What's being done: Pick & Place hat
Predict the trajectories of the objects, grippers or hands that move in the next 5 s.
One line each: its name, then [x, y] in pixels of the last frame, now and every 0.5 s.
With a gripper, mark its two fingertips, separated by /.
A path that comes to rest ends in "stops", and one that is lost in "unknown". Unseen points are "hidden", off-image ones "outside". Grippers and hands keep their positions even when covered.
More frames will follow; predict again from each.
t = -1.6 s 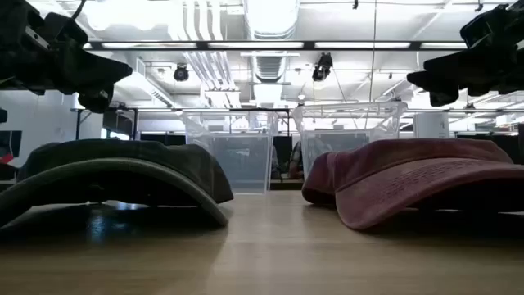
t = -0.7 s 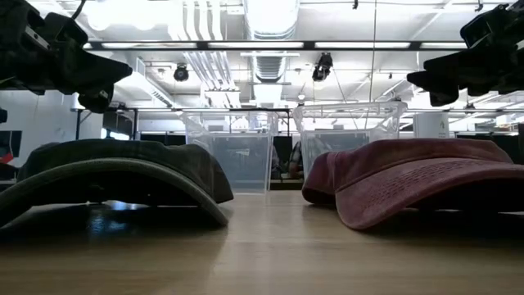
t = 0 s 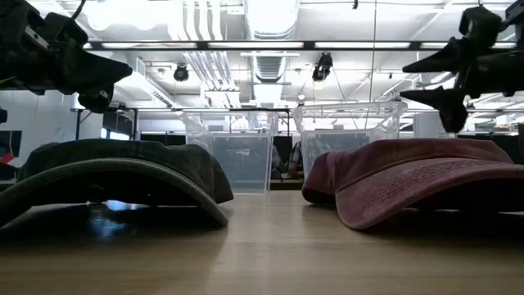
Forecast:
maroon visor hat: [430, 182] [430, 182] [430, 182] [430, 182] [430, 182] [427, 180] [423, 177] [419, 175] [424, 179] stops
robot's right gripper: [402, 71]/[399, 93] [411, 46]/[405, 74] outside/[421, 12] outside outside outside [522, 201]/[464, 158] [473, 235]/[438, 184] [415, 113]/[403, 98] [380, 74]/[413, 78] [353, 155]/[386, 160]

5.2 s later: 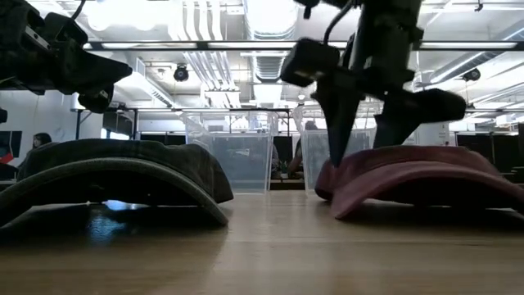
maroon visor hat: [421, 180] [418, 170] [387, 155] [356, 139] [334, 133] [342, 150] stops
robot's left gripper: [127, 73]/[125, 71] [127, 73]/[125, 72] [127, 74]/[126, 72] [127, 74]/[126, 73] [127, 74]/[126, 73] [127, 71]/[126, 68] [129, 58]/[128, 56] [109, 73]/[108, 70] [102, 83]/[100, 80] [97, 122]/[95, 119] [92, 158]/[90, 156]
robot's right gripper: [335, 167]/[368, 175] [350, 161]/[351, 161] outside [305, 59]/[305, 59] [312, 96]/[313, 97] [315, 58]/[327, 70] outside/[313, 6] [122, 28]/[163, 82] [87, 114]/[111, 160] [133, 147]/[162, 182] [161, 160]/[186, 188]

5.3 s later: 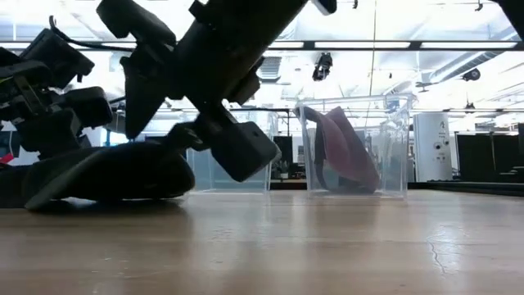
dark green visor hat: [94, 175] [108, 162] [145, 110] [207, 72] [237, 122] [237, 144] [237, 153] stops
dark grey visor hat: hidden hidden hidden hidden hidden hidden hidden hidden [479, 181] [328, 184] [297, 185]
robot's left gripper: [90, 158]/[89, 156] [100, 133]/[99, 131] [133, 8]/[131, 5] outside outside outside outside [157, 7]/[156, 4] [139, 43]/[138, 40] [114, 90]/[114, 87] [117, 130]/[117, 127]
robot's right gripper: [132, 136]/[151, 161] [142, 134]/[150, 144] [170, 73]/[171, 73] outside [240, 96]/[241, 96] [265, 83]/[280, 87] [352, 1]/[376, 16] outside [480, 204]/outside [243, 93]/[260, 118] [282, 139]/[317, 155]

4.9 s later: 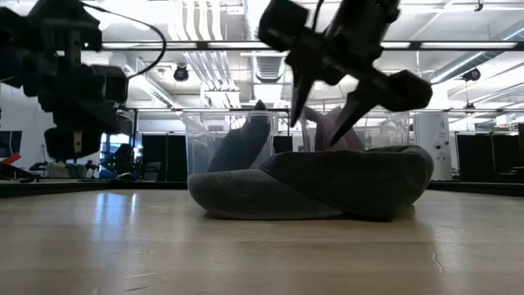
dark green visor hat: [237, 153] [237, 153] [237, 153] [237, 153] [237, 153] [237, 154] [237, 155] [231, 156] [223, 158] stops
dark grey visor hat: [313, 184] [232, 190] [209, 188] [202, 171] [196, 153] [201, 122] [209, 89] [214, 95] [216, 127] [215, 131] [210, 133]
robot's left gripper: [118, 122]/[118, 119] [117, 150]/[117, 146] [106, 176]/[113, 154] [129, 161]/[134, 136] [140, 118]/[140, 117] outside [186, 35]/[186, 34] [205, 96]/[205, 96] [214, 115]/[214, 115] [217, 107]/[222, 108] [215, 36]/[222, 28]
robot's right gripper: [290, 129]/[323, 145] [163, 179]/[200, 205] [138, 169]/[172, 195] [125, 148]/[151, 175] [134, 62]/[159, 91] outside outside outside outside outside outside

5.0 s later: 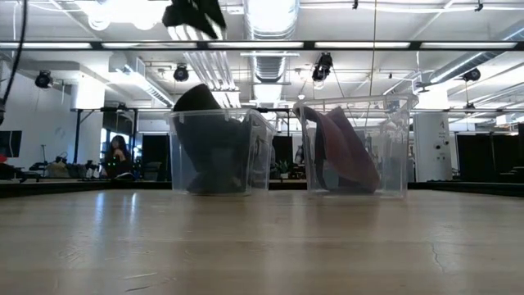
robot's left gripper: [215, 36]/[222, 28] outside outside outside outside outside outside outside outside outside outside
robot's right gripper: outside outside outside outside outside [413, 9]/[406, 27] [423, 49]/[416, 64] [425, 77]/[418, 89] stops

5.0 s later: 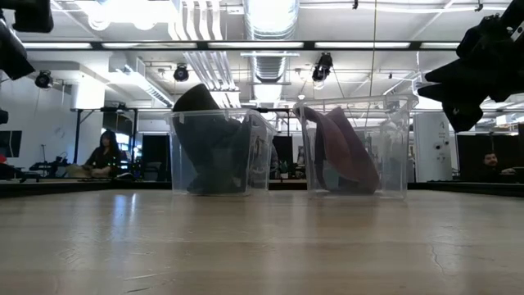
robot's left gripper: outside outside [105, 0]/outside [130, 68]/[119, 58] [122, 67]/[107, 57] stops
robot's right gripper: [425, 79]/[418, 91] [424, 79]/[418, 91] [425, 79]/[418, 91] [424, 79]/[418, 91] [425, 79]/[418, 91] [425, 79]/[418, 91] [424, 79]/[418, 91] [426, 71]/[417, 82] [433, 58]/[421, 64] [431, 71]/[419, 79] [430, 72]/[418, 81]

